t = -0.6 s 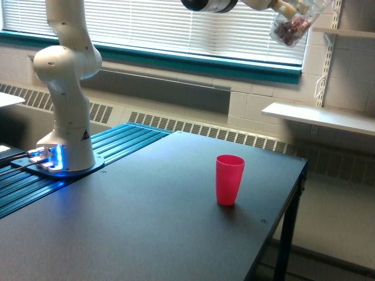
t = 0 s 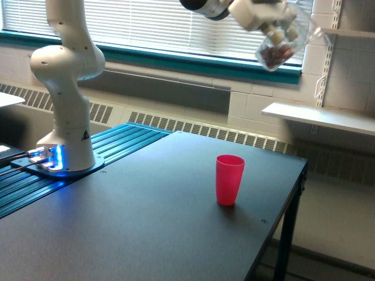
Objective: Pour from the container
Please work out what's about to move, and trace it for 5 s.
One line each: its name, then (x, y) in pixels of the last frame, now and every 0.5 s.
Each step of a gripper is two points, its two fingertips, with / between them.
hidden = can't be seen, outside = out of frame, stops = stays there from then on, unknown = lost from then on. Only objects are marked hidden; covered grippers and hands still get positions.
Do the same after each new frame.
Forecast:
clear plastic container: (288, 39) (267, 49) (248, 61) (235, 84) (223, 106) (222, 115) (221, 119) (224, 120) (230, 122) stops
pile of wrapped candies: (276, 56) (255, 63) (237, 72) (225, 90) (213, 108) (215, 115) (215, 118) (219, 119) (227, 120) (229, 120) (231, 121)
gripper: (287, 38)/(289, 38) (263, 49)/(265, 49) (244, 63)/(247, 63) (228, 89)/(230, 88) (219, 108)/(222, 107) (219, 117)/(222, 117) (216, 119)/(219, 119) (218, 119)/(221, 120) (228, 121)/(231, 122) stops

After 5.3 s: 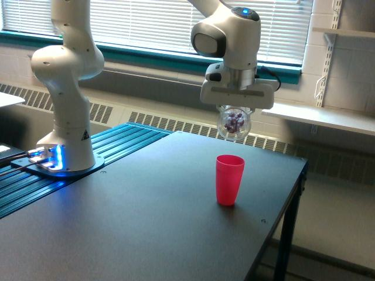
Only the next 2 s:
red plastic cup: (229, 180) (230, 180) (220, 192) (210, 204) (203, 211)
pile of wrapped candies: (234, 122) (229, 149) (218, 175) (206, 202) (199, 218)

